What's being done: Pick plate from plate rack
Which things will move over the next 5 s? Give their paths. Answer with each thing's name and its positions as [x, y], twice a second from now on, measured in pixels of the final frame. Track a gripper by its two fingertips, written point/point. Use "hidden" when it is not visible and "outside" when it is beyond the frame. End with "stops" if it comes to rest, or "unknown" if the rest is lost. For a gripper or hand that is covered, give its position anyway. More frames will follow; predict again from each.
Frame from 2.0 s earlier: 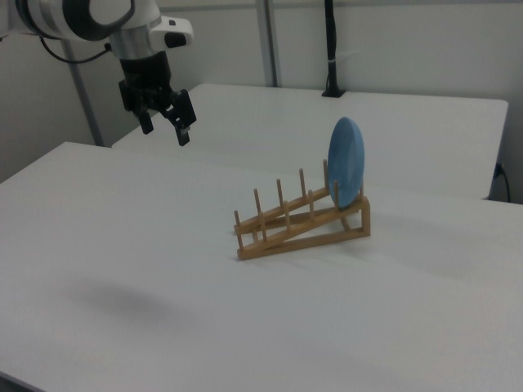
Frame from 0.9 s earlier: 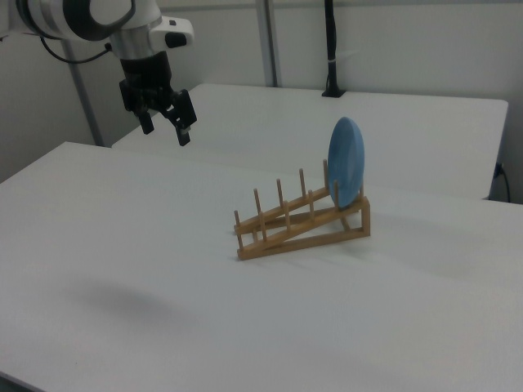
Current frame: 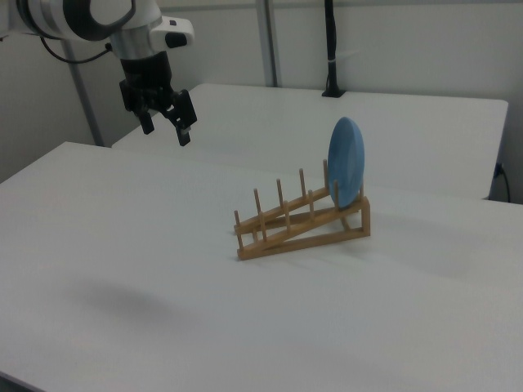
gripper: [185, 143]/[152, 133] [185, 143]/[152, 133] [185, 143]/[152, 133] [185, 143]/[152, 133] [192, 143]/[155, 137] [229, 136]/[190, 135] [299, 141]/[263, 138] [325, 155]/[293, 145] [358, 165]/[326, 153] [369, 170]/[341, 159] [363, 164]/[358, 162]

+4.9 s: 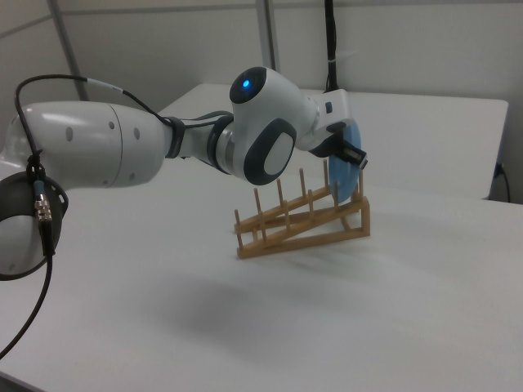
blue plate: [345, 159] [354, 143] [313, 145] [237, 162] [173, 189] [139, 225] [141, 249] [143, 272] stops
wooden plate rack: [304, 216] [309, 209] stops
gripper: [364, 165]/[357, 162] [365, 161]/[362, 159] [357, 132]/[354, 131] [272, 142]/[269, 141] [189, 182]/[185, 181] [170, 229]/[166, 228] [176, 257]/[172, 255] [184, 283]/[173, 278] [205, 258]/[170, 243] [187, 193]/[158, 173] [163, 151]/[135, 135]

